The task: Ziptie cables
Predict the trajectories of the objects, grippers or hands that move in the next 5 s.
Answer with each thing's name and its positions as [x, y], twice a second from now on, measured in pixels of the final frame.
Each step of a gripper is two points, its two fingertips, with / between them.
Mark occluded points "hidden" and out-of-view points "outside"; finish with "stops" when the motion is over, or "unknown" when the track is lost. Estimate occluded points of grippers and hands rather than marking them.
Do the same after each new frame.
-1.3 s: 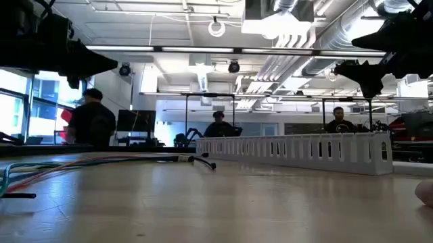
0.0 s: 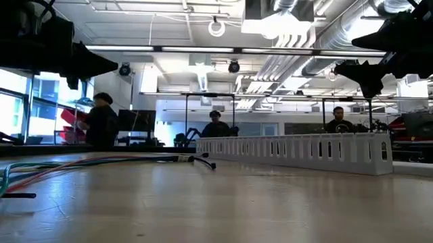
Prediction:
multicolored wire bundle: [81, 166] [81, 166] [81, 166] [81, 166] [81, 166] [74, 161] [82, 90] [104, 30] [131, 59] [159, 124] [181, 176]
left gripper: [118, 66]/[116, 64] [136, 90]/[134, 88] [154, 113]/[152, 111] [172, 137]/[170, 134] [184, 157]/[187, 154] [178, 106]/[178, 103] outside outside outside outside [299, 93]/[349, 25]

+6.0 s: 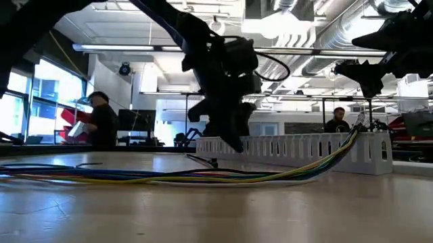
multicolored wire bundle: [183, 175] [169, 175] stops
white slotted cable duct: [294, 151] [258, 136] [216, 119] [202, 144] stops
black zip tie: [202, 159] [186, 159] [176, 159] stops
black zip tie: [202, 162] [191, 160] [183, 160] stops
left gripper: [240, 151]/[247, 140] [240, 138]/[243, 134] [204, 119]/[206, 115] [192, 148]/[194, 145] [189, 149]/[191, 146] [191, 101]/[196, 98] [182, 87]/[183, 77] [177, 90]/[178, 80] [173, 92]/[174, 82] [156, 103]/[160, 97] [139, 100]/[142, 95]
right gripper: [352, 43]/[334, 70] [352, 43]/[334, 70] [352, 43]/[334, 70] [352, 43]/[334, 70] [352, 43]/[334, 70] [352, 43]/[334, 70] [358, 35]/[336, 68] [321, 30]/[308, 61] [285, 26]/[281, 54] [231, 16]/[237, 45] [219, 101]/[212, 84]

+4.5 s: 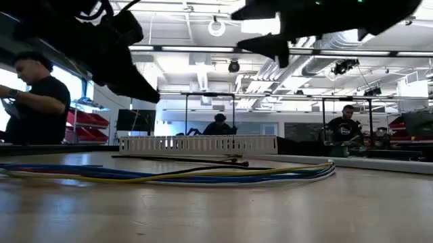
black zip tie: [175, 159] [175, 159] [175, 159] [175, 159] [175, 159] [176, 159] [183, 148] [225, 98] [280, 42] [292, 39] hidden
left gripper: [156, 103]/[160, 97] [139, 100]/[142, 95] [139, 100]/[142, 95] [139, 100]/[142, 95] [139, 100]/[142, 95] [139, 100]/[142, 95] [140, 98]/[143, 92] [125, 100]/[137, 98] [85, 121]/[119, 123] [39, 177]/[99, 171] [75, 174]/[97, 171]
right gripper: [231, 16]/[237, 45] [219, 101]/[212, 84] [234, 162]/[230, 157] [234, 160]/[230, 157] [234, 160]/[231, 157] [238, 164]/[235, 161] [248, 144]/[245, 141] outside outside outside outside

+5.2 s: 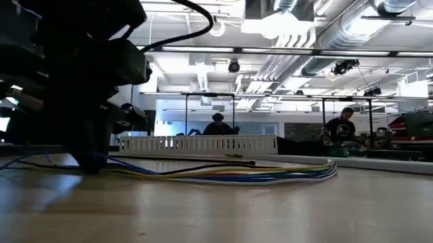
multicolored wire bundle: [175, 173] [184, 169] [191, 160] [191, 153] [189, 158] [187, 166] [185, 172] [179, 172] stops
black zip tie: hidden [369, 173] [366, 189] [361, 190] [355, 169] [348, 158] [333, 152] [297, 162] [284, 173] [288, 175] [292, 177]
left gripper: [90, 173]/[97, 171] [108, 162]/[115, 161] [120, 137]/[127, 135] [116, 116]/[122, 114] [120, 109]/[125, 105] [154, 102]/[159, 98] [177, 101]/[183, 98] [156, 121]/[170, 123] [161, 130]/[174, 130] [174, 123]/[179, 119] [166, 88]/[169, 70]
right gripper: outside outside outside outside outside outside outside [397, 106]/[390, 103] [398, 164]/[390, 161] [373, 189]/[360, 184] [406, 104]/[371, 73]

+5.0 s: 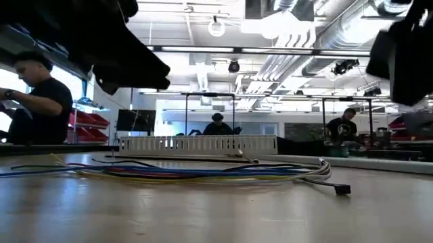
black zip tie: [292, 177] [292, 177] [292, 177] [292, 176] [293, 170] [293, 163] [294, 159] [297, 159] stops
black zip tie: [182, 159] [182, 159] [182, 159] [183, 159] [189, 160] [195, 160] [200, 160] [203, 160] stops
left gripper: [166, 88]/[169, 70] [213, 142]/[223, 133] [241, 159]/[255, 151] [256, 150]/[270, 139] [280, 148]/[290, 137] [303, 147]/[310, 135] [322, 143]/[326, 131] [323, 133]/[326, 122] [324, 122]/[326, 113] [323, 127]/[325, 118] [327, 131]/[329, 123]
right gripper: [406, 104]/[371, 73] [316, 132]/[308, 128] [390, 173]/[317, 160] [371, 190]/[326, 175] [344, 154]/[314, 141] [317, 117]/[302, 107] [298, 90]/[295, 82] [313, 101]/[309, 92] [327, 113]/[323, 103] [281, 155]/[272, 146] [281, 162]/[270, 152]

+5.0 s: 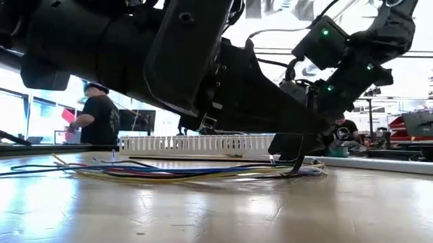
black zip tie: [300, 160] [300, 160] [300, 160] [298, 157] [296, 153] [294, 150] [287, 147] stops
left gripper: [327, 131]/[329, 123] [326, 133]/[328, 124] [324, 135]/[326, 125] [321, 128]/[322, 119] [316, 119]/[318, 111] [312, 110]/[313, 103] [287, 103]/[289, 94] [291, 108]/[293, 99] [293, 109]/[295, 100] [296, 102]/[298, 94] [296, 99]/[298, 92]
right gripper: [281, 162]/[270, 152] [275, 162]/[266, 154] [268, 161]/[263, 156] [271, 153]/[266, 148] [275, 144]/[271, 138] [279, 134]/[275, 128] [276, 128]/[273, 122] [276, 127]/[273, 121] [274, 126]/[270, 120] [274, 124]/[272, 117] [276, 122]/[274, 116]

